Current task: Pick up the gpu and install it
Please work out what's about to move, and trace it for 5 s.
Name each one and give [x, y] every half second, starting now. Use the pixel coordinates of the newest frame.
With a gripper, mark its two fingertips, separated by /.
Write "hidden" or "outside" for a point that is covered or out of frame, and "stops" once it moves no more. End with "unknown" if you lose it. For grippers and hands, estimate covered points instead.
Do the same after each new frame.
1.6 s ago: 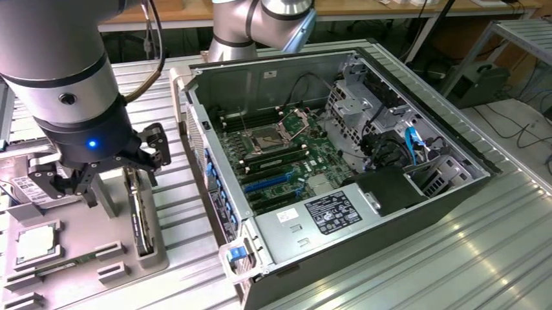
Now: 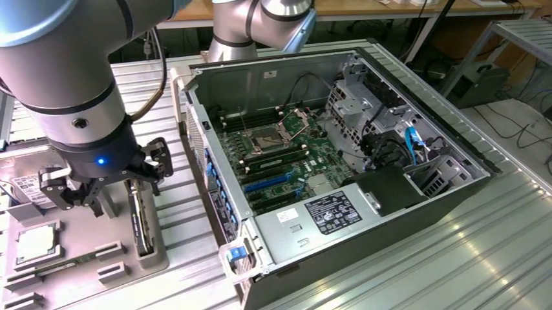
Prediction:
gripper: [154, 192]/[103, 210] [155, 195]/[104, 213] [156, 197]/[106, 215] [157, 199]/[107, 217] [158, 202]/[109, 219] [159, 204]/[111, 222] [159, 205]/[111, 222] [159, 205]/[111, 222] [159, 205]/[111, 222] [154, 209]/[119, 221] [153, 210]/[121, 221]

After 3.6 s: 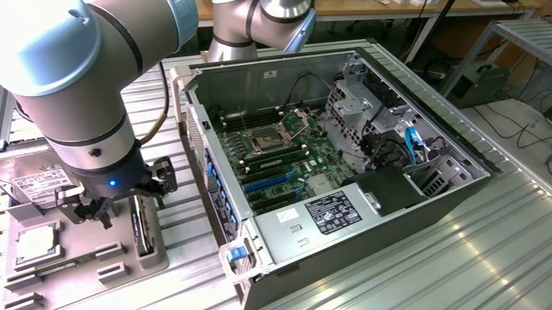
gripper: [159, 205]/[111, 222] [159, 205]/[111, 222] [154, 209]/[119, 221] [153, 211]/[121, 221] [153, 211]/[122, 221] [150, 212]/[124, 221] [148, 213]/[127, 220] [146, 214]/[130, 219] stops

